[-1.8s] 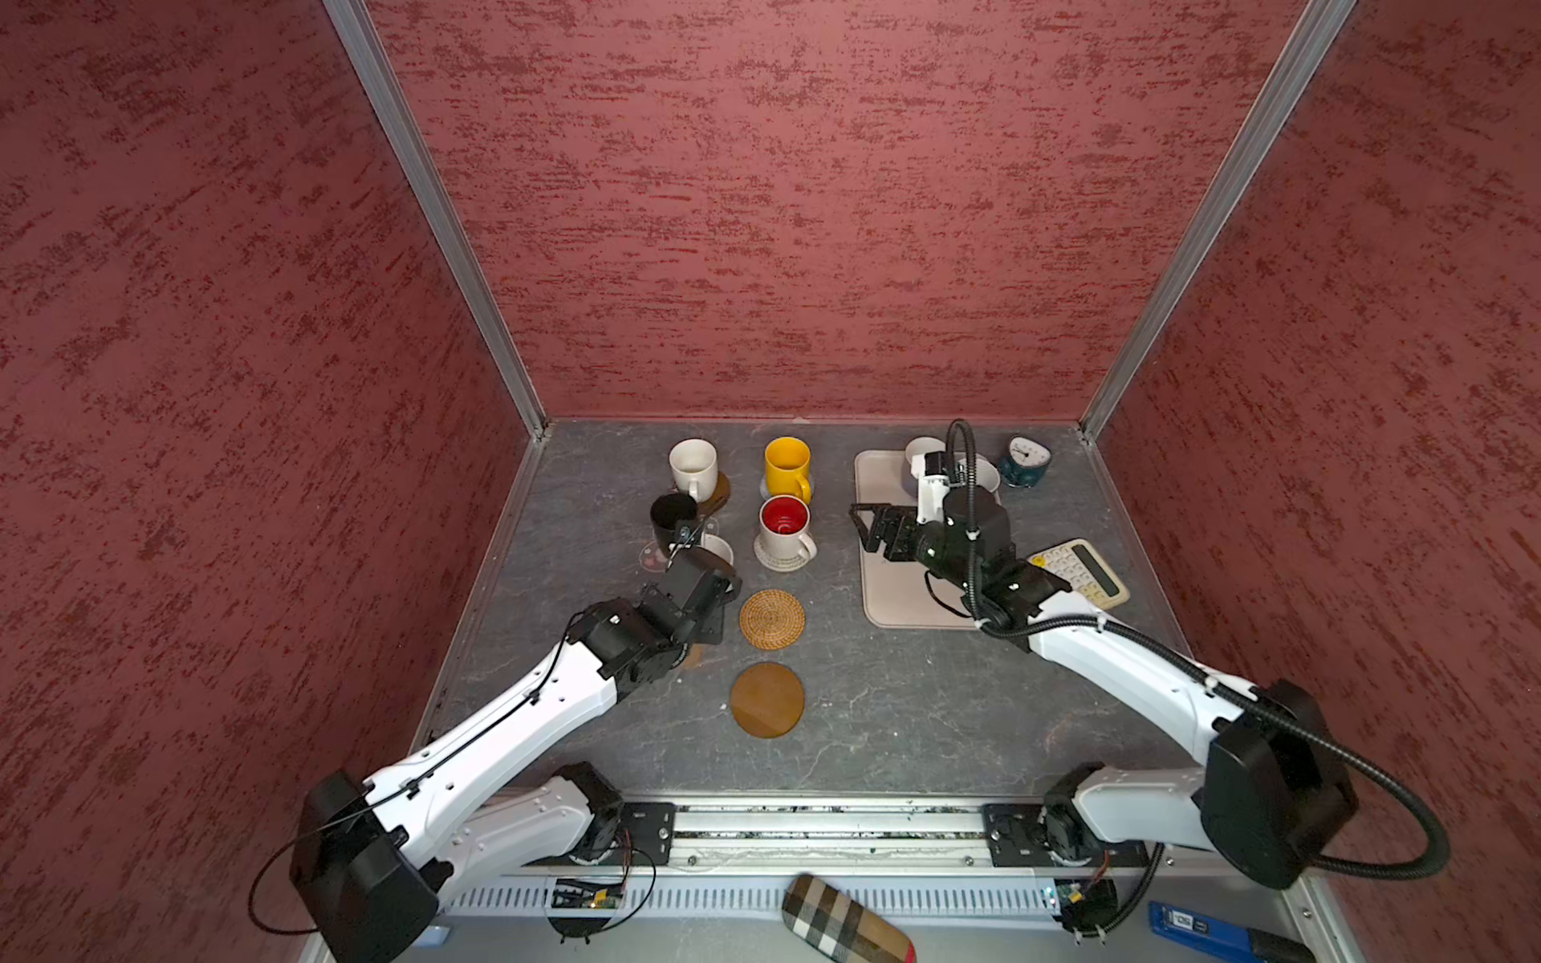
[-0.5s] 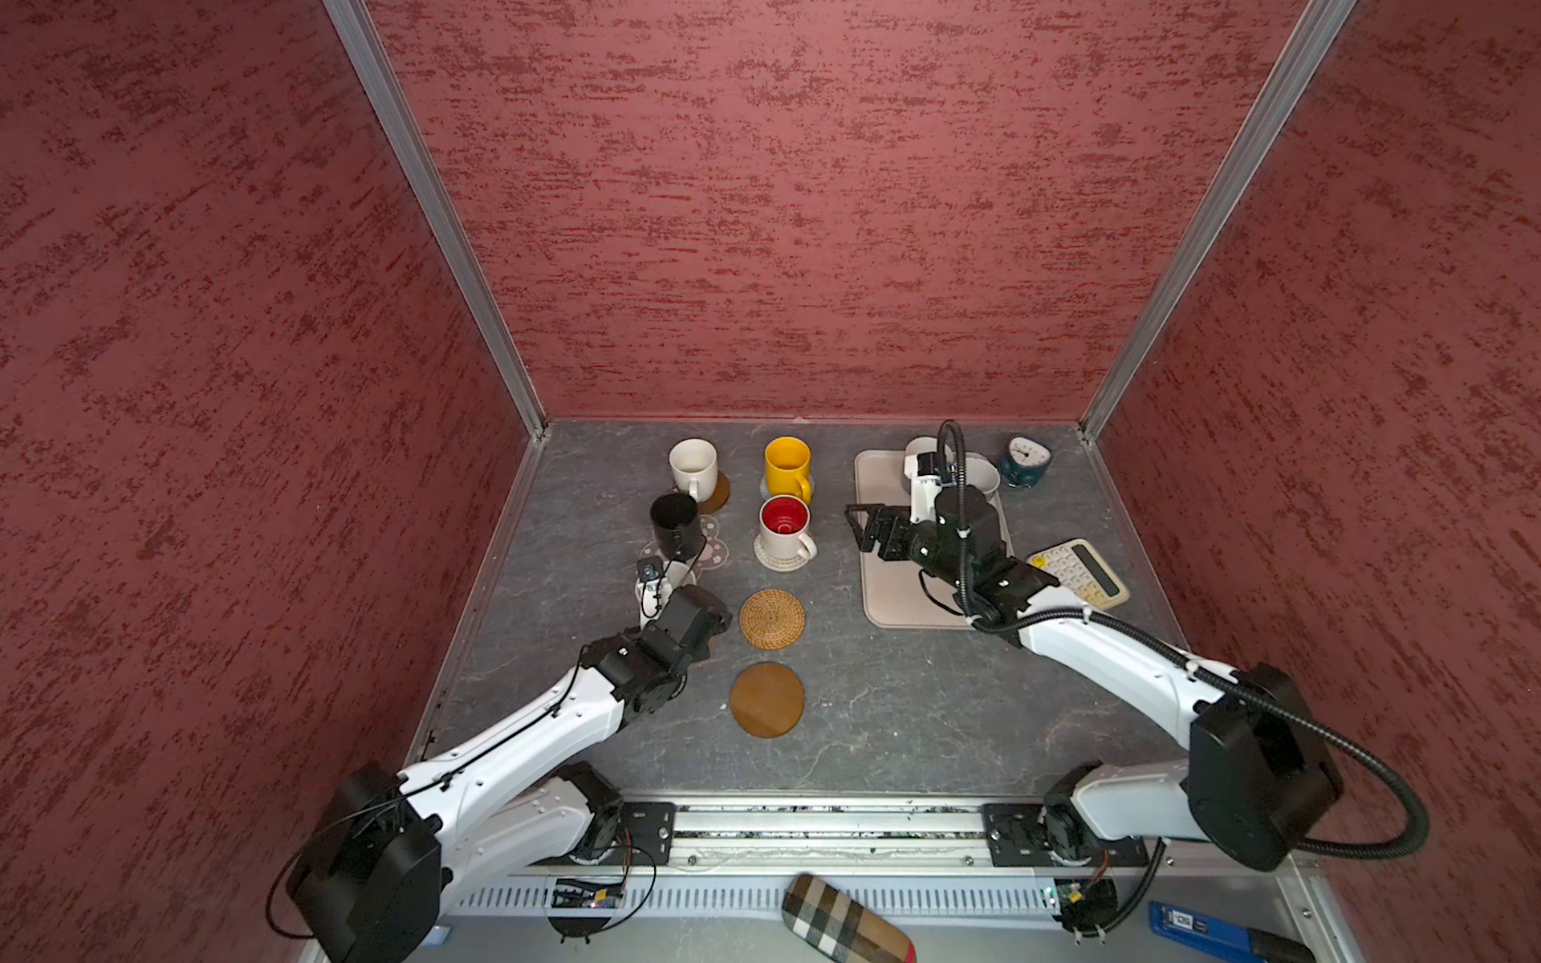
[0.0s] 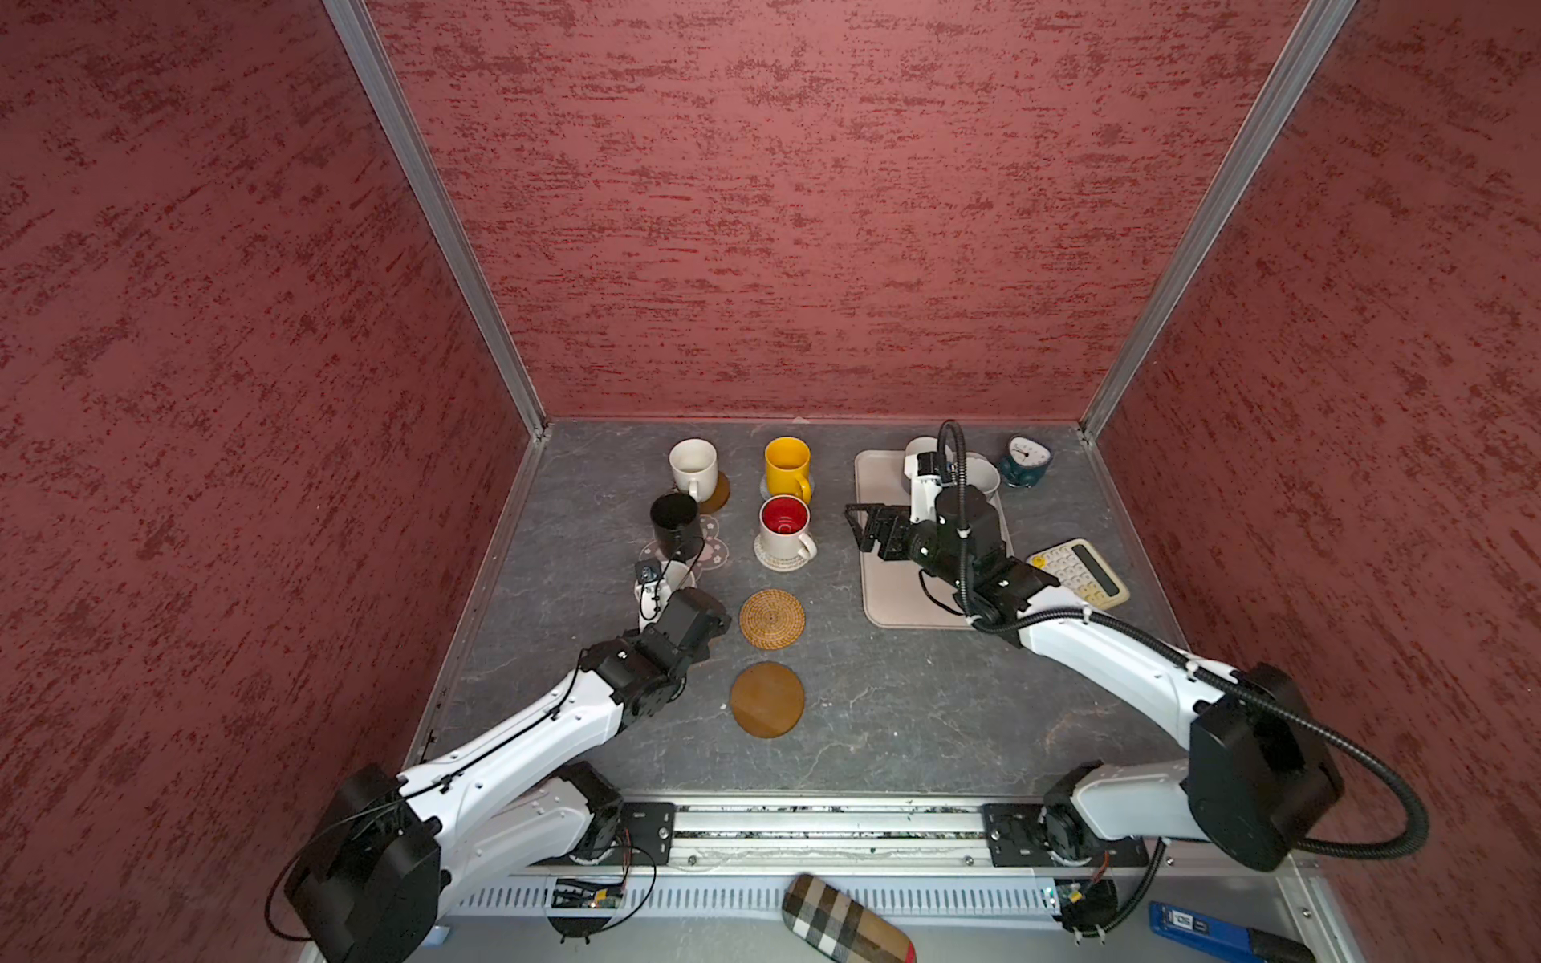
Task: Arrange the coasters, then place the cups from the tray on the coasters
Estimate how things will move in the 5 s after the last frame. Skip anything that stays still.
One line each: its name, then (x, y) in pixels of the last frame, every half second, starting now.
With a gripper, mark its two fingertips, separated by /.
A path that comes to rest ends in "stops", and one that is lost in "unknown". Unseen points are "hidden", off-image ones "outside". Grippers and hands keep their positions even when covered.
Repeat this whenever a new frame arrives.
robot's left gripper: (666, 623)/(677, 620) (658, 622)/(687, 614) (652, 624)/(698, 612) (646, 622)/(708, 607) (641, 579)/(707, 567) (682, 562)/(743, 558) (709, 564)/(767, 564) stops
robot's right gripper: (846, 509)/(889, 511) (846, 509)/(889, 511) (846, 509)/(889, 511) (848, 508)/(891, 510) (866, 508)/(911, 514) (925, 503)/(970, 519) (934, 509)/(978, 534) (945, 473)/(984, 505) (947, 480)/(985, 512) (950, 497)/(990, 524) (963, 506)/(992, 522)

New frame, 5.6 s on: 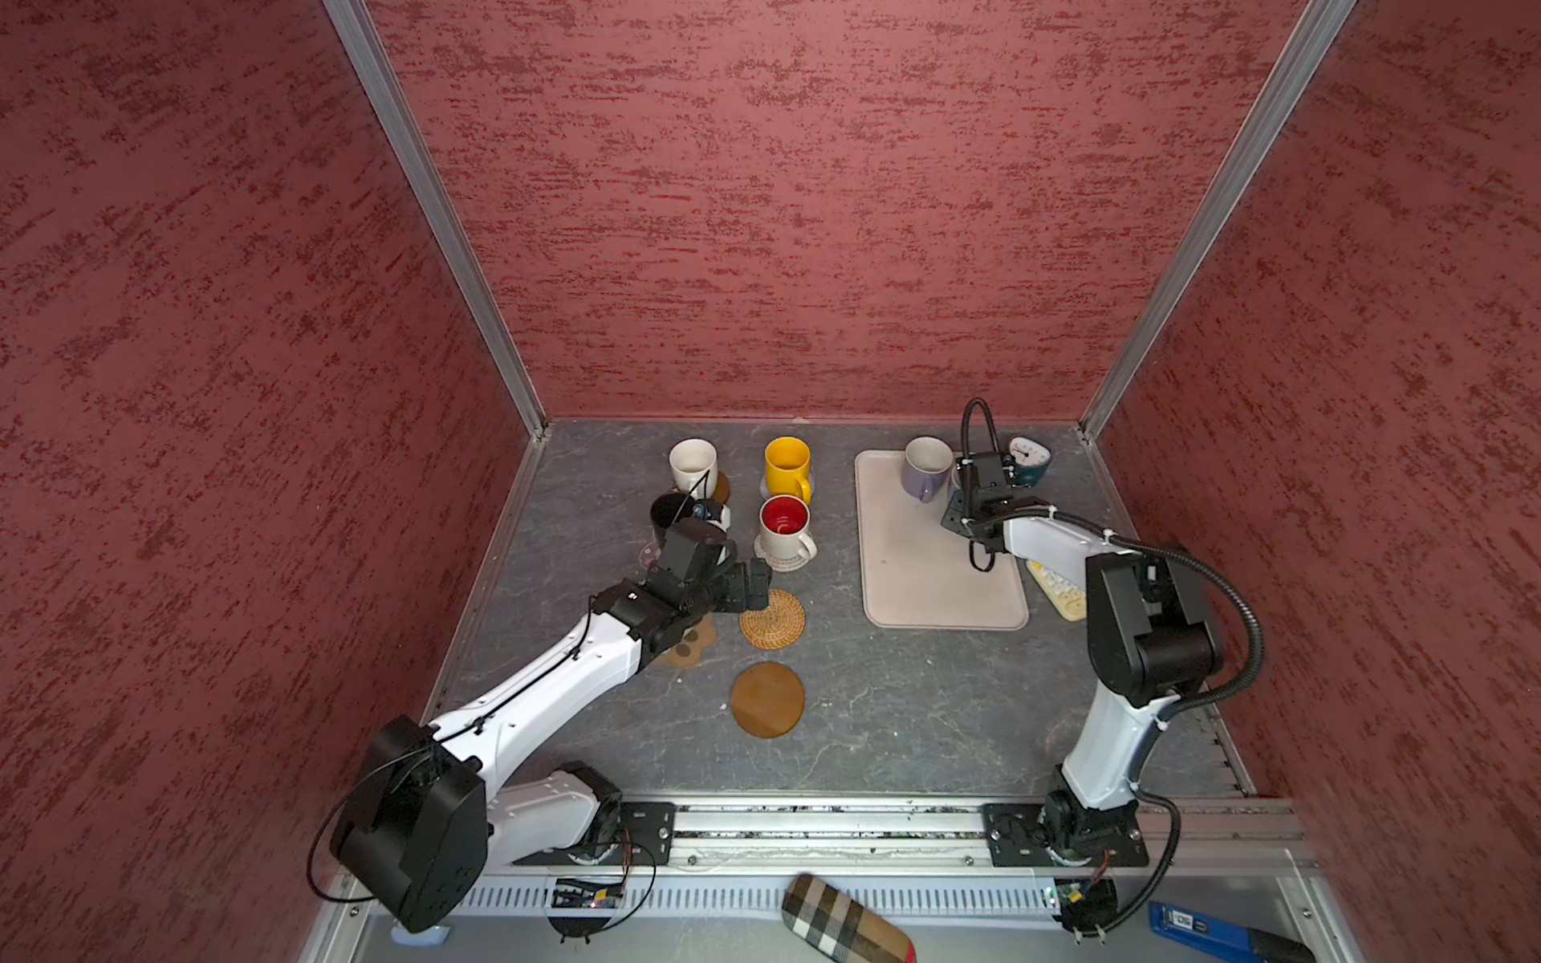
blue mug: (975, 486) (975, 486) (975, 486) (973, 496) (958, 509) (912, 533) (848, 570) (813, 575) (791, 588) (782, 591) (777, 590)
robot's left gripper: (713, 571)/(770, 573) (715, 573)/(771, 575) (715, 570)/(771, 572) (710, 568)/(767, 570) (701, 566)/(759, 567) (697, 573)/(754, 568) (675, 571)/(730, 560) (660, 584)/(713, 568) stops
robot's right gripper: (962, 513)/(984, 523) (969, 511)/(975, 514) (964, 511)/(971, 513) (965, 517)/(972, 519) (964, 540)/(971, 541) (914, 568)/(922, 567) (858, 604)/(865, 600) (825, 611)/(830, 607) (801, 618)/(806, 613) stops

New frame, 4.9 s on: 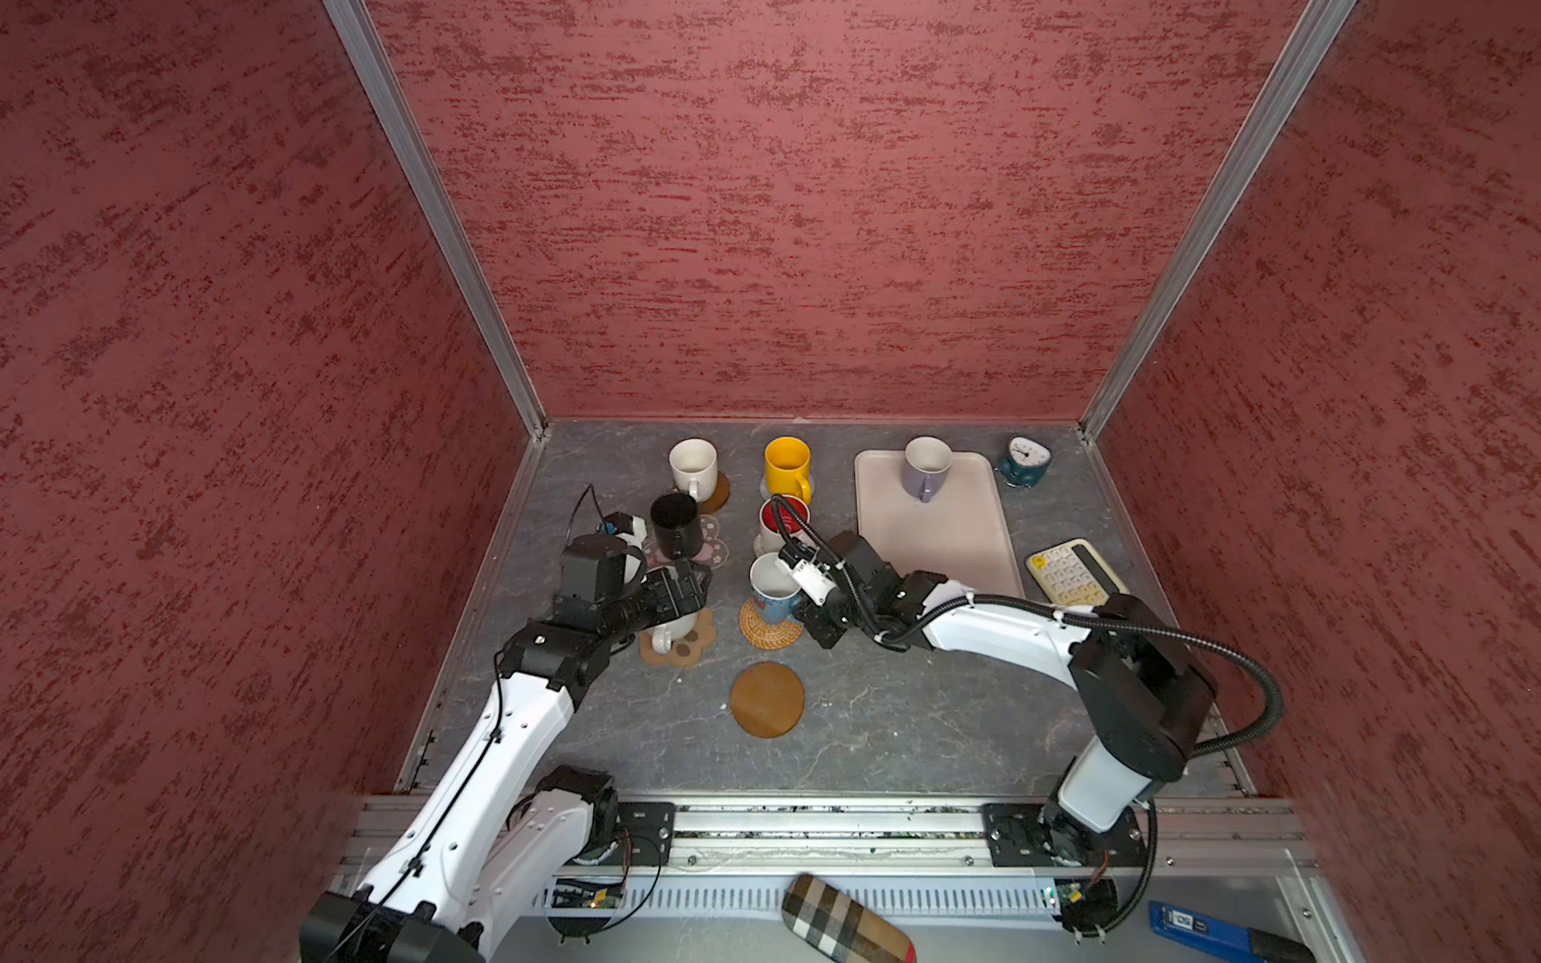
robot's left gripper: (657, 589)/(709, 573) (657, 589)/(709, 572) (656, 589)/(708, 572) (655, 577)/(708, 560) (689, 554)/(744, 542) (719, 531)/(772, 521) (736, 512)/(787, 504) (738, 501)/(787, 493) (739, 500)/(788, 492) (737, 499)/(787, 491) (727, 505)/(779, 497)
robot's right gripper: (794, 615)/(799, 609) (791, 619)/(796, 613) (781, 620)/(798, 600) (784, 615)/(817, 578) (843, 552)/(889, 535) (900, 498)/(951, 504) (919, 476)/(959, 485) (921, 481)/(947, 486) (930, 487)/(940, 488) (931, 488)/(938, 490) (934, 498)/(941, 499)

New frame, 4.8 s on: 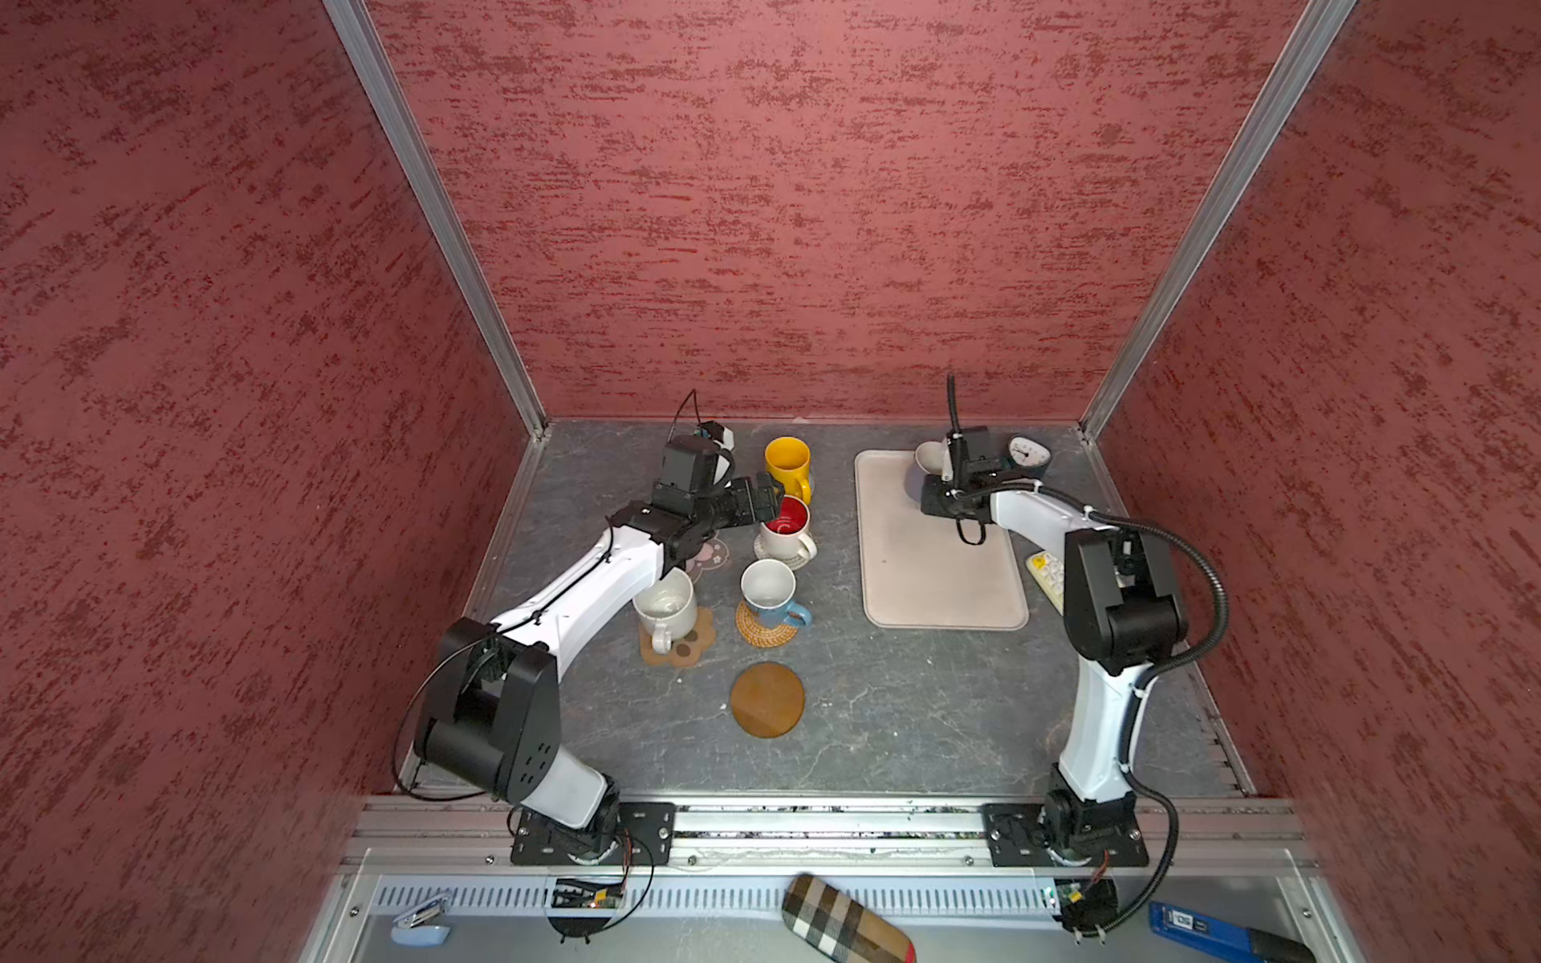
lavender mug: (932, 472) (917, 487) (881, 516) (837, 562) (804, 599) (782, 636) (770, 666) (767, 679) stops
robot's left gripper: (732, 497)/(783, 490) (718, 512)/(770, 504) (700, 534)/(753, 523) (682, 547)/(735, 533) (664, 550)/(713, 530) (661, 555)/(711, 534) (660, 562)/(709, 540) (659, 560)/(708, 538) (660, 558)/(708, 536) (660, 558)/(708, 536) (656, 536)/(707, 515)
robot's right gripper: (933, 497)/(940, 498) (924, 516)/(931, 516) (891, 540)/(898, 539) (852, 596)/(858, 591) (826, 634)/(831, 627) (811, 665)/(815, 657) (802, 692)/(805, 683) (802, 703)/(804, 695) (799, 703)/(802, 694) (790, 710)/(799, 681) (793, 685)/(810, 643)

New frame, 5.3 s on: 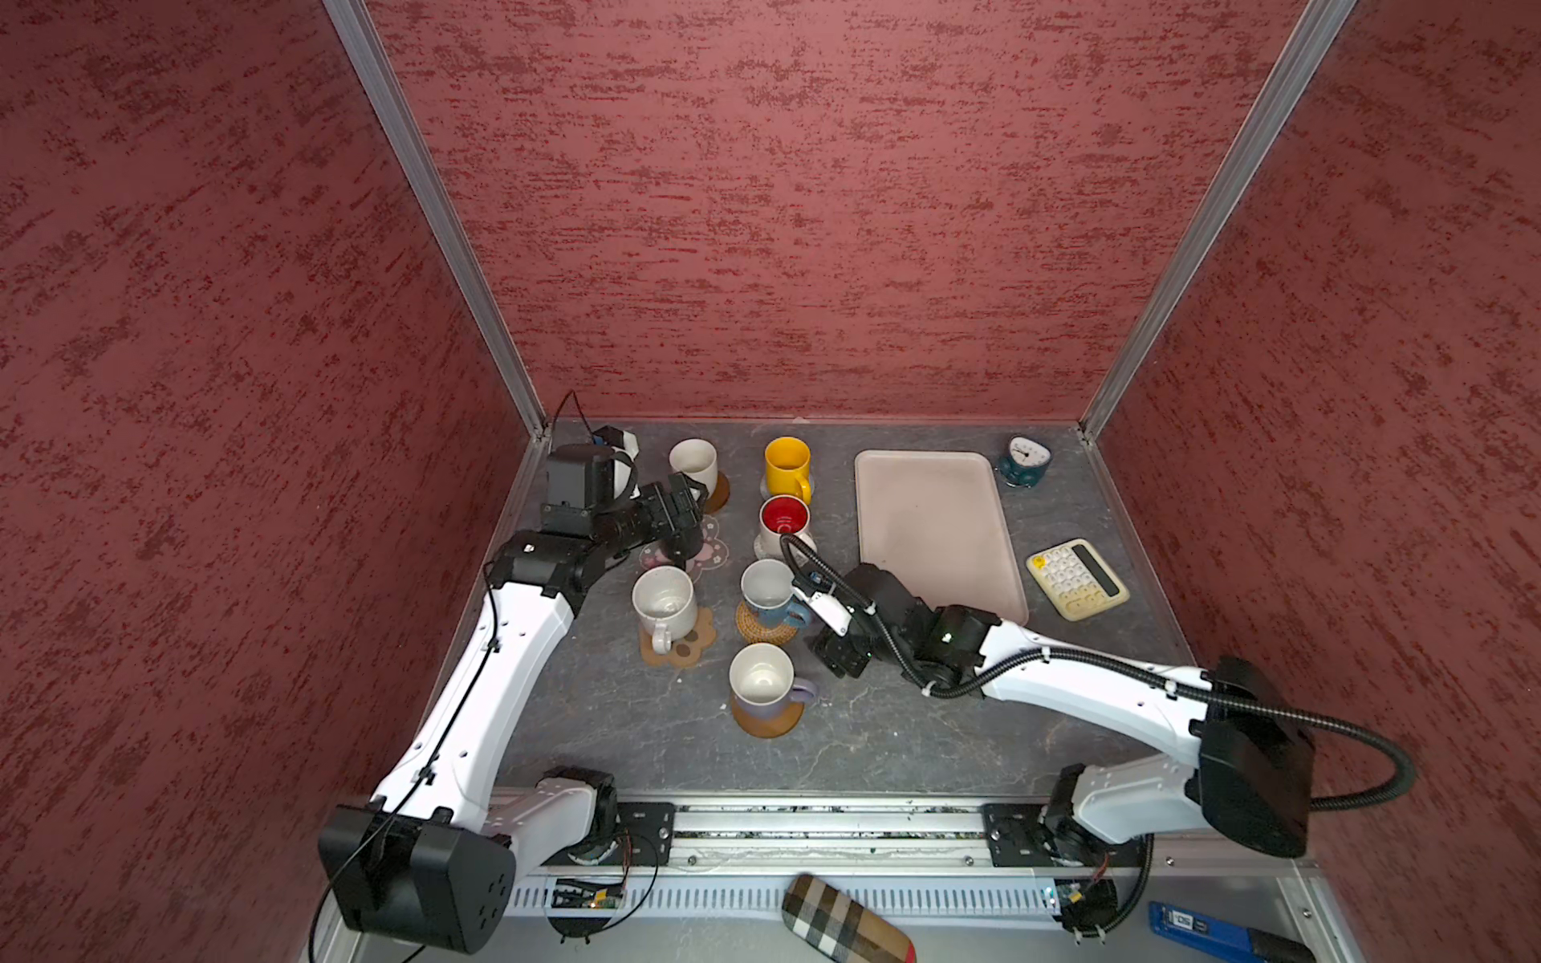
robot's left gripper: (652, 511)/(705, 491) (604, 488)/(657, 462) (587, 490)/(643, 474) (572, 518)/(626, 504) (595, 512)/(649, 508) (603, 535)/(658, 530) stops
robot's right gripper: (808, 641)/(835, 602) (867, 530)/(924, 507) (944, 496)/(1005, 497) (995, 504)/(1057, 513) (1007, 504)/(1069, 516) (1006, 511)/(1068, 524) (1003, 536)/(1063, 549) stops

